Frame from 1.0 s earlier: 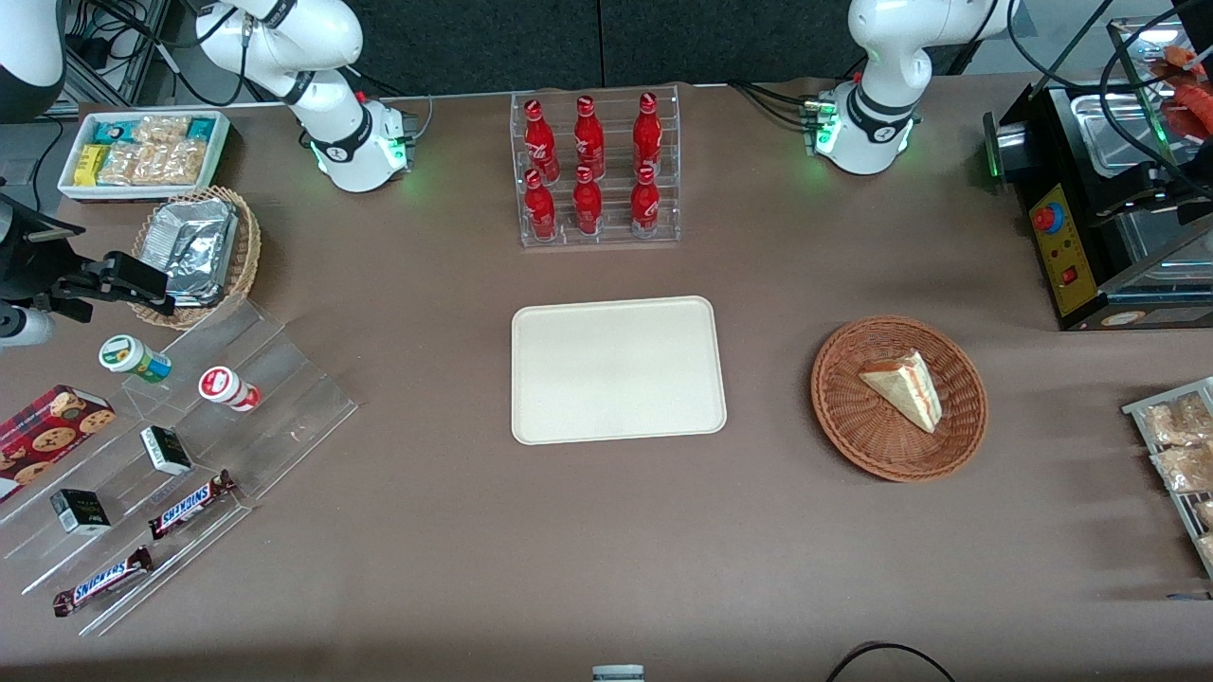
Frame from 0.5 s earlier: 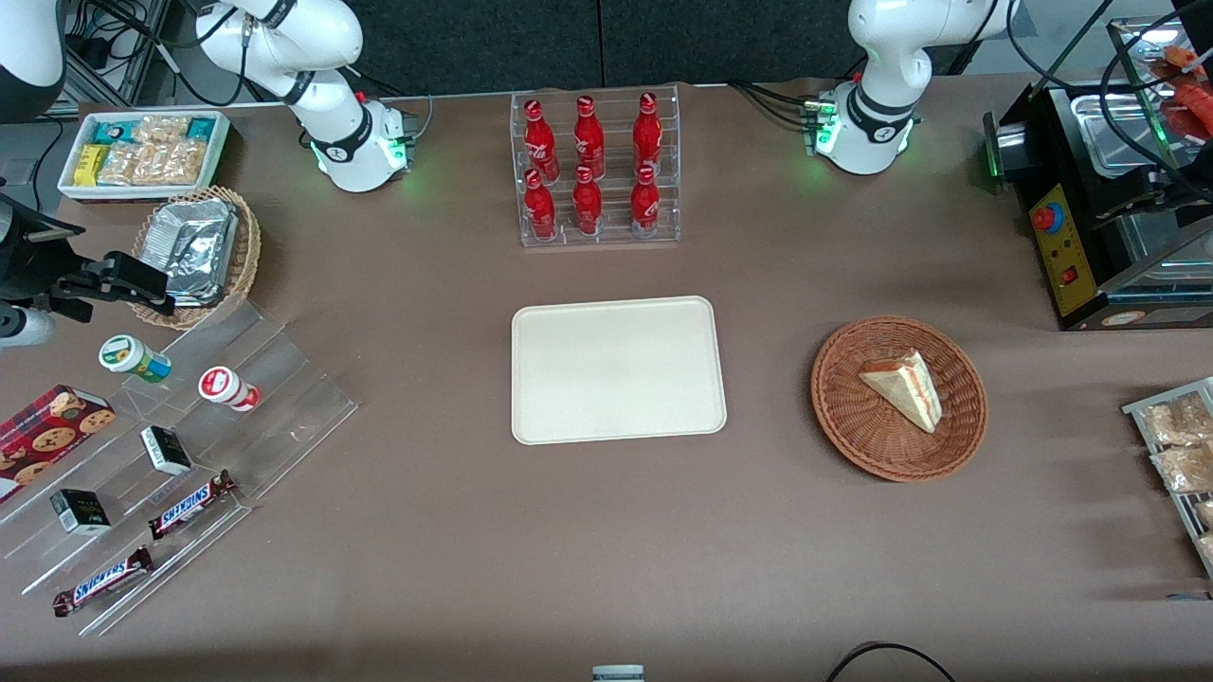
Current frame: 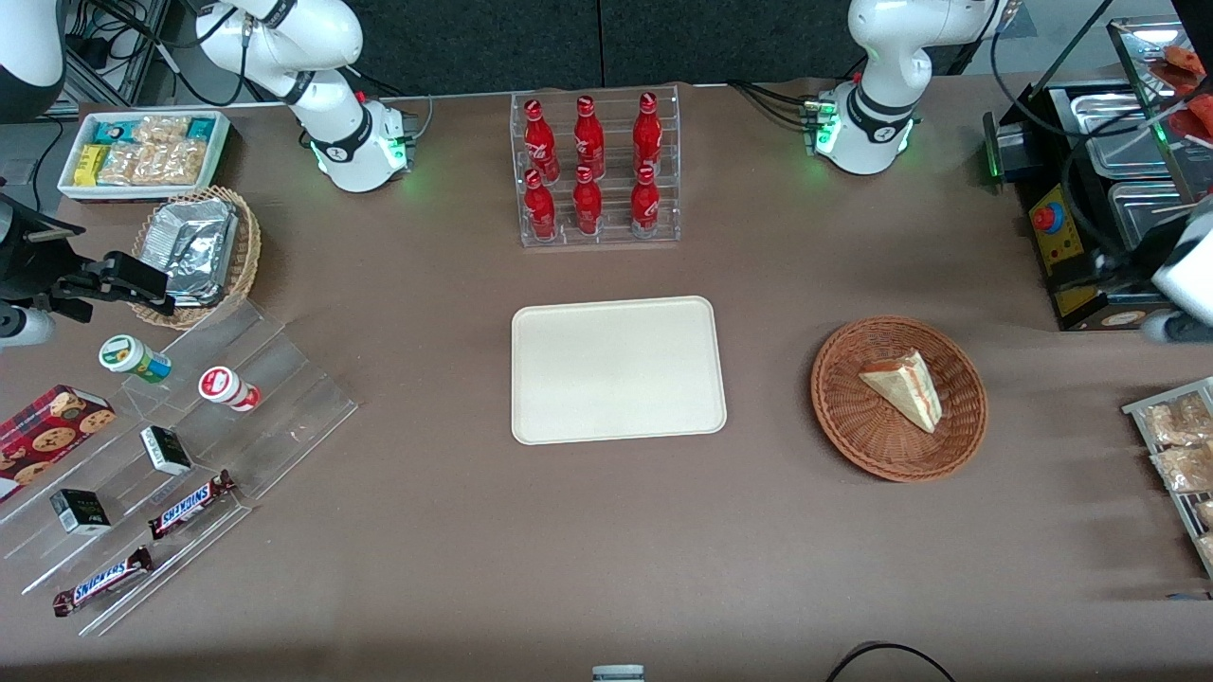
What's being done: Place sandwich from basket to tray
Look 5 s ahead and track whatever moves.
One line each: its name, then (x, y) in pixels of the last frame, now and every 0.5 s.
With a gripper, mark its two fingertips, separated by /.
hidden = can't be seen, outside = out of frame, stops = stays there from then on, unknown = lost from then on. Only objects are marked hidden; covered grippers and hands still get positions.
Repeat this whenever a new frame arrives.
triangular sandwich: (906, 388) (906, 388) (906, 388) (906, 388) (906, 388) (906, 388) (906, 388) (909, 393) (878, 371) (765, 368) (662, 380)
gripper: (1051, 286)/(1126, 284) (985, 348)/(1044, 328) (922, 373)/(965, 343) (901, 373)/(942, 345) (893, 377)/(932, 349) (888, 381)/(927, 353) (890, 386)/(921, 362) (900, 383)/(911, 373) (882, 351)/(891, 347) (756, 336)/(765, 334) (651, 354)/(659, 353)

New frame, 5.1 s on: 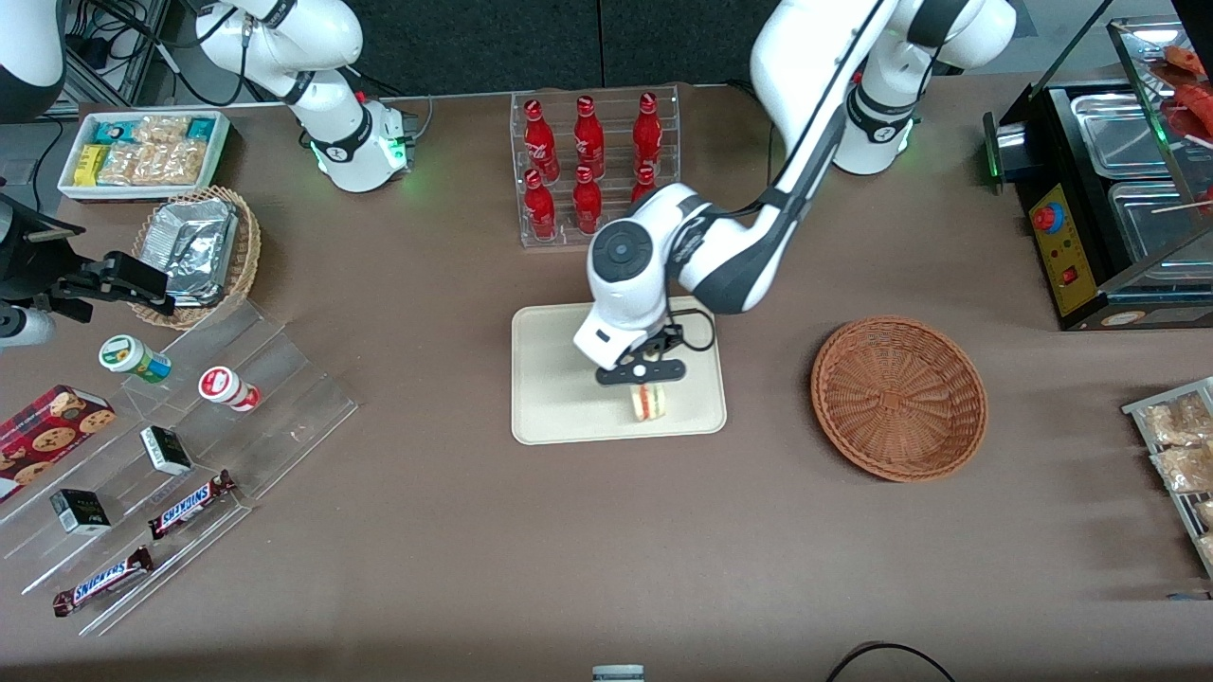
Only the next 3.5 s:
triangular sandwich: (646, 383) (613, 379) (612, 376) stops
gripper: (641, 357)/(650, 356) (611, 359)/(619, 358) (609, 355)/(618, 354) (598, 350)/(625, 350) (599, 354)/(652, 348) (697, 346)/(759, 326) (834, 326)/(903, 305) (967, 274)/(1044, 264)

